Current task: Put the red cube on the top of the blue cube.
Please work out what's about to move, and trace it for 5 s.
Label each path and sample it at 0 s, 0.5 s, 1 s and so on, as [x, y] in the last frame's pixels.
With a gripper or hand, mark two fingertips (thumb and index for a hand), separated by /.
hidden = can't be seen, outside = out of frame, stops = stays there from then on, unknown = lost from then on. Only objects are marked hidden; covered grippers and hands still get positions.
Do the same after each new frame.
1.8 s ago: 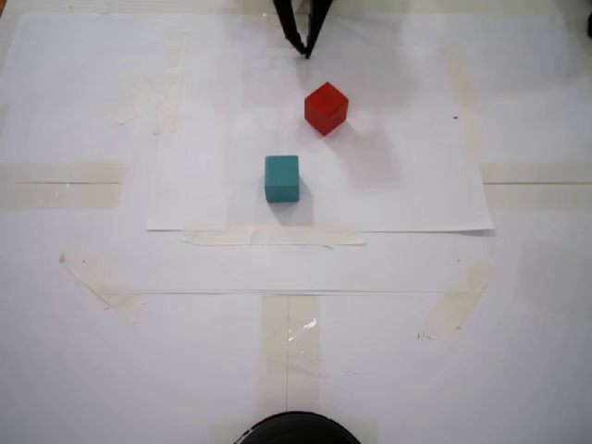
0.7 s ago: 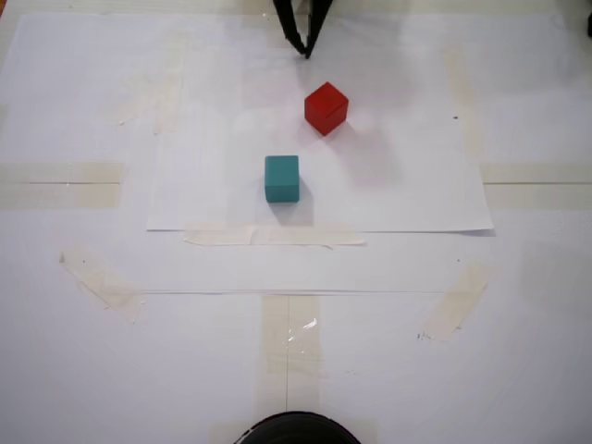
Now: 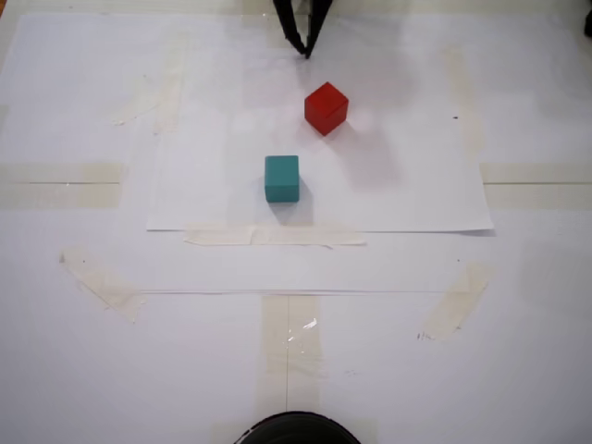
black robot gripper: [302, 53]/[308, 57] [303, 54]/[309, 58] [305, 49]/[310, 54] [312, 23]/[317, 28] [326, 6]/[330, 11] [348, 7]/[354, 13] [357, 43]/[363, 49] [349, 63]/[353, 69] [327, 57]/[330, 64] [321, 69]/[325, 76] [335, 79]/[339, 86]

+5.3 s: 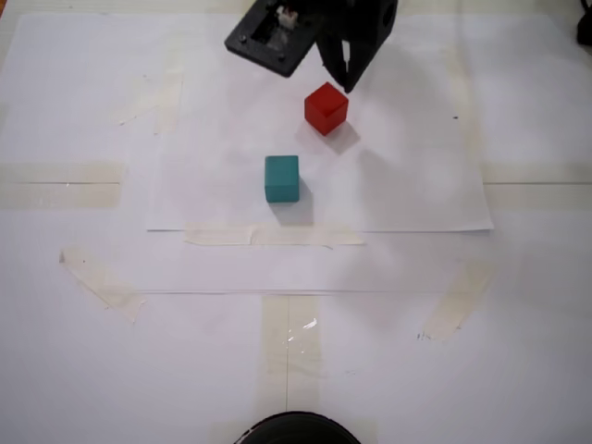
red cube: [327, 108] [327, 108] [327, 108] [327, 108] [327, 108] [325, 108] [324, 108] [321, 105] [318, 98] [308, 104] [297, 107]
black robot gripper: [343, 85]/[348, 92] [337, 84]/[343, 91] [331, 82]/[339, 90] [314, 79]/[339, 92] [310, 91]/[338, 104] [306, 98]/[337, 115] [304, 102]/[336, 122] [304, 99]/[335, 119] [302, 97]/[333, 111] [290, 107]/[326, 109] [276, 113]/[317, 112]

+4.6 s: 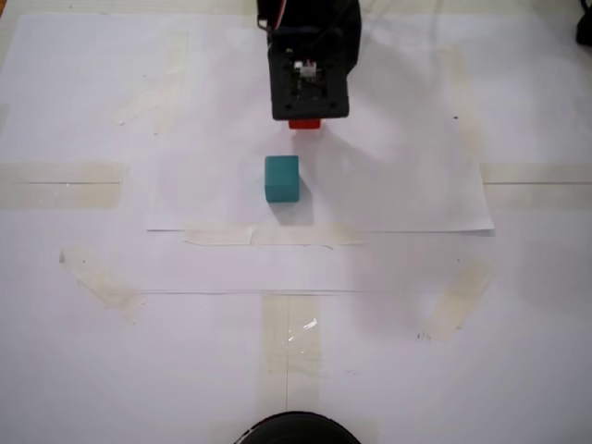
red cube: [305, 105] [296, 107] [286, 108] [285, 126] hidden hidden hidden hidden hidden [279, 160] [279, 160]
black robot gripper: [287, 109]/[324, 109] [273, 114]/[316, 112] [260, 118]/[308, 116] [259, 135]/[307, 133] [258, 152]/[305, 150] [258, 165]/[304, 163] [251, 168]/[303, 167] [240, 165]/[306, 165] [228, 152]/[320, 154] [221, 118]/[334, 122] [228, 47]/[341, 55]

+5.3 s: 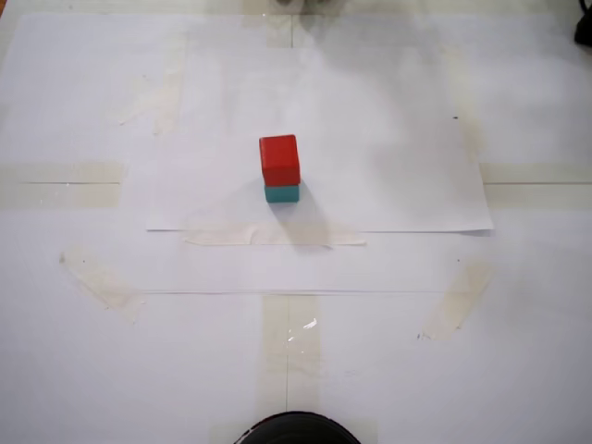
red cube: [279, 160] [279, 160] [284, 157] [301, 151] [300, 174] [302, 178] stops
teal blue cube: [282, 179] [282, 179] [286, 176] [305, 163] [319, 147] [342, 116] [353, 103] stops
human hand: outside outside [431, 37]/[413, 48] [329, 177]/[300, 185] [341, 177]/[288, 205] [360, 106]/[322, 127] outside outside outside outside outside

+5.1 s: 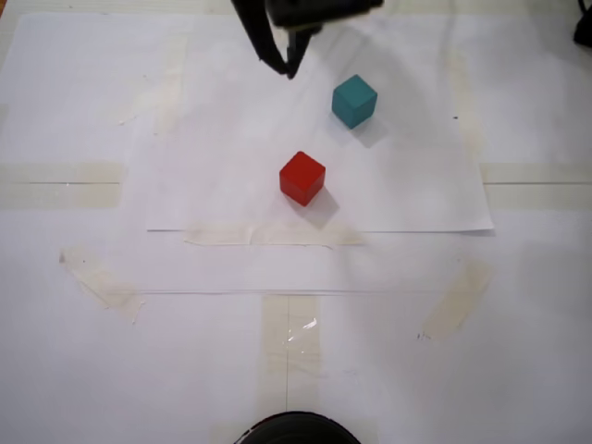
red cube: [302, 179] [302, 179] [302, 179] [302, 179] [302, 179] [302, 179] [302, 179] [302, 179] [304, 177] [310, 170] [310, 153]
black robot gripper: [283, 72]/[290, 78] [301, 118]/[308, 122] [300, 131]/[307, 135] [290, 158]/[310, 142] [281, 185]/[314, 148] [277, 194]/[319, 150] [281, 205]/[324, 161] [282, 213]/[325, 167] [292, 204]/[325, 167] [299, 194]/[324, 165] [299, 177]/[324, 148]

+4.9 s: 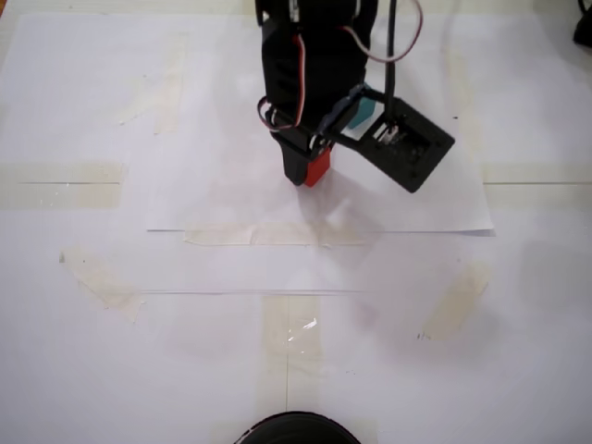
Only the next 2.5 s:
red cube: [309, 160] [316, 125] [323, 91] [333, 47] [351, 43] [364, 51]
black robot gripper: [298, 184]/[323, 155] [302, 149]/[331, 120] [305, 115]/[339, 85] [314, 72]/[352, 44] [333, 67]/[367, 41] [345, 73]/[379, 46]

